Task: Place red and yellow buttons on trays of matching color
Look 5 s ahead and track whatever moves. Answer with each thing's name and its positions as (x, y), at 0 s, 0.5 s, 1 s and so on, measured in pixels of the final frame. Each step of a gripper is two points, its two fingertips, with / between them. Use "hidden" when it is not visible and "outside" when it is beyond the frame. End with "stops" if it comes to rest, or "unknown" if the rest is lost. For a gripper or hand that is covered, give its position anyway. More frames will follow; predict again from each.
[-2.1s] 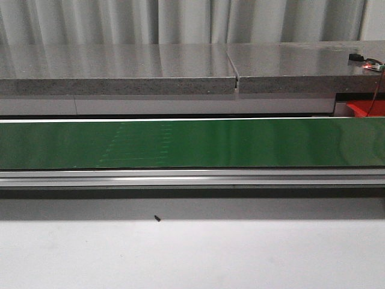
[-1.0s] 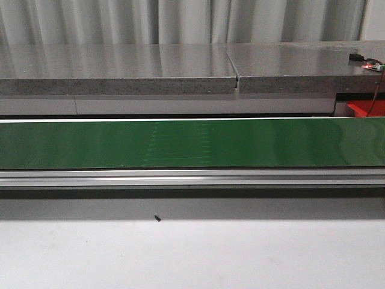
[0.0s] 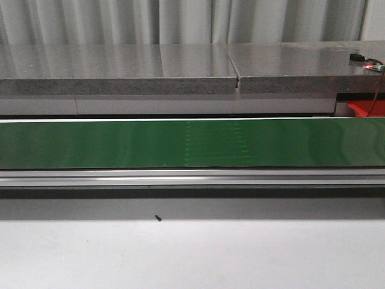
red mushroom push button: hidden hidden hidden hidden hidden hidden hidden hidden (2, 132) (19, 132) (36, 131)

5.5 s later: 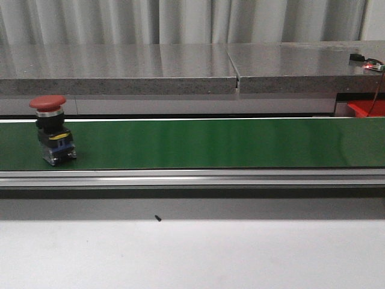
red mushroom push button: (53, 130) (74, 130) (95, 129) (117, 129) (140, 129) (163, 129) (185, 129) (206, 128) (228, 128) (250, 128) (266, 127)
red mushroom push button: hidden hidden hidden hidden hidden hidden hidden (9, 126) (26, 125) (45, 125) (66, 125)
robot's right gripper: outside outside outside outside outside outside outside outside outside (307, 70)/(345, 64) (272, 111)/(300, 103)

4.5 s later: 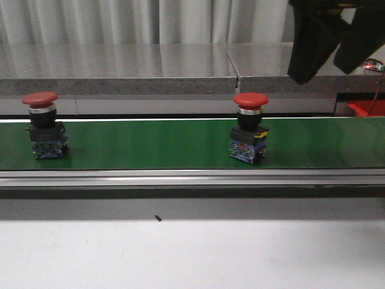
red mushroom push button: (250, 128) (266, 127) (295, 112) (345, 71) hidden hidden hidden hidden hidden hidden hidden
red mushroom push button: (45, 125) (66, 125) (86, 124) (106, 124) (128, 124) (148, 124) (167, 123) (188, 123) (209, 123) (229, 123) (251, 123)
robot's right gripper: (307, 70)/(345, 64) (272, 111)/(300, 103) (274, 101)/(292, 96) outside outside outside outside outside outside outside outside

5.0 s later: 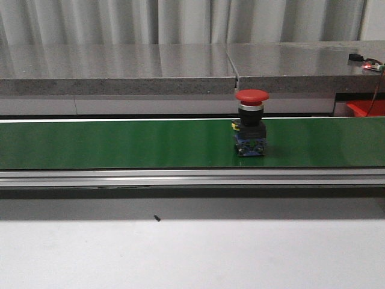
red mushroom push button: (251, 123) (271, 122) (294, 122) (316, 122) (338, 122) (348, 111) hidden hidden hidden hidden hidden
robot's right gripper: outside outside outside (360, 80)/(382, 81) (333, 97)/(361, 99) (336, 100)/(353, 101) (356, 50)/(376, 50) outside outside outside outside

